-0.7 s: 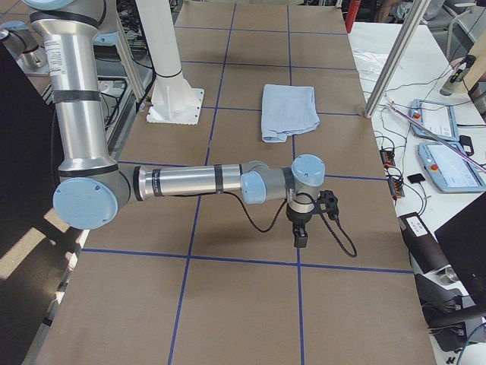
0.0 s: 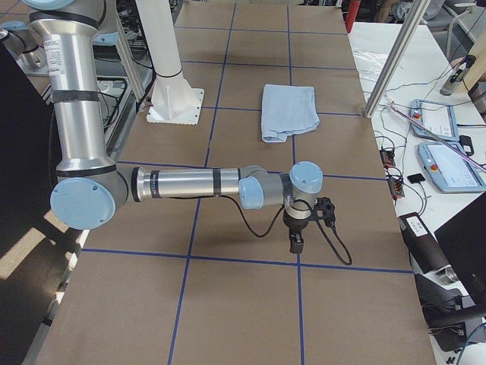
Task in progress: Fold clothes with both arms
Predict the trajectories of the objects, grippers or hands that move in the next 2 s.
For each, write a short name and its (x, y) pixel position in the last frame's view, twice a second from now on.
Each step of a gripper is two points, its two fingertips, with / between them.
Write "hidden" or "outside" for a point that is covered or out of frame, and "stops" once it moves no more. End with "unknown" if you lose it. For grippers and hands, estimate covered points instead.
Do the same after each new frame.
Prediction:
robot's right gripper: (289, 226)/(293, 250) (286, 228)/(290, 252) (282, 229)/(284, 254) (279, 228)/(281, 253) (272, 230)/(273, 256)

